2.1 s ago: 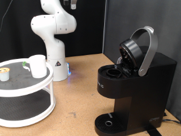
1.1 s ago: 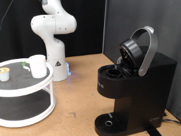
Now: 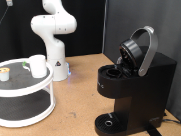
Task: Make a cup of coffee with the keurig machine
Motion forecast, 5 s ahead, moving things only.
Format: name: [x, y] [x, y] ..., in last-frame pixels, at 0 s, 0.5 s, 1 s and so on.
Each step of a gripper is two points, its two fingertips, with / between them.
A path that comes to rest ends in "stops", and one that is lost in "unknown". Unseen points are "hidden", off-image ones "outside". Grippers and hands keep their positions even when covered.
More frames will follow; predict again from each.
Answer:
white robot gripper: [10, 5]/[10, 1] [7, 16]/[8, 11] [3, 33]/[5, 24] [2, 40]/[3, 31] [1, 48]/[3, 40] [1, 59]/[3, 50] [1, 69]/[3, 60] [2, 74]/[4, 65] [4, 75]/[5, 67] [3, 74]/[5, 69] [3, 73]/[4, 70]

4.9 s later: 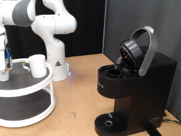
white robot gripper: [3, 74]/[5, 69] [3, 74]/[4, 70] [3, 76]/[5, 71] [2, 77]/[6, 70] [2, 78]/[5, 68] [1, 77]/[4, 67] [1, 76]/[3, 67] [5, 76]/[4, 67] [10, 74]/[6, 66] [6, 74]/[6, 66] [5, 75]/[6, 66]

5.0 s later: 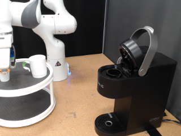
white coffee pod with orange lid: [5, 75] [4, 75] [4, 74] [4, 72] [5, 65] [9, 58] [25, 51] [38, 47] [52, 44] [66, 39] [73, 24]
white robot gripper: [5, 75]/[6, 66] [3, 76]/[5, 68] [2, 75]/[4, 70] [2, 73]/[4, 69] [2, 64]/[5, 60] [7, 56]/[10, 53] [23, 48]/[24, 46] [34, 45]/[36, 42] [49, 43]/[50, 41] [63, 38]/[63, 36] [70, 24]/[69, 22]

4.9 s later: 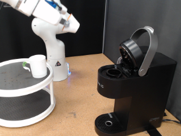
white coffee pod with orange lid: [71, 24] [83, 26] [96, 30] [101, 34] [104, 44] [107, 55] [109, 66] [111, 68] [112, 68] stops
white robot gripper: [67, 24]/[67, 22] [80, 26]/[79, 23] [94, 29]/[91, 27] [100, 33]/[96, 31] [103, 44]/[99, 41] [106, 55]/[103, 52] [109, 65]/[106, 62] [111, 68]/[107, 65] [113, 69]/[108, 65] [118, 75]/[106, 66] [125, 75]/[107, 63]

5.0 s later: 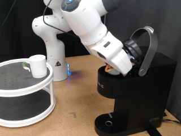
white robot gripper: [125, 75]/[107, 63] [122, 65]/[104, 56] [117, 57]/[100, 48] [120, 60]/[105, 52] [121, 63]/[109, 56] [120, 64]/[112, 60] [119, 64]/[115, 62] [119, 65]/[115, 63] [120, 67]/[112, 62] [118, 63]/[109, 57] [106, 54]/[99, 48]

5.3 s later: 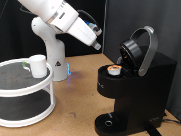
white robot gripper: [99, 48]/[93, 43] [108, 41]/[99, 37] [122, 31]/[109, 27] [130, 25]/[114, 21] [137, 18]/[119, 15] [141, 15]/[124, 12] [157, 16]/[138, 13] [173, 17]/[152, 13] [168, 20]/[154, 18] [161, 24]/[156, 22] [155, 26]/[151, 25]

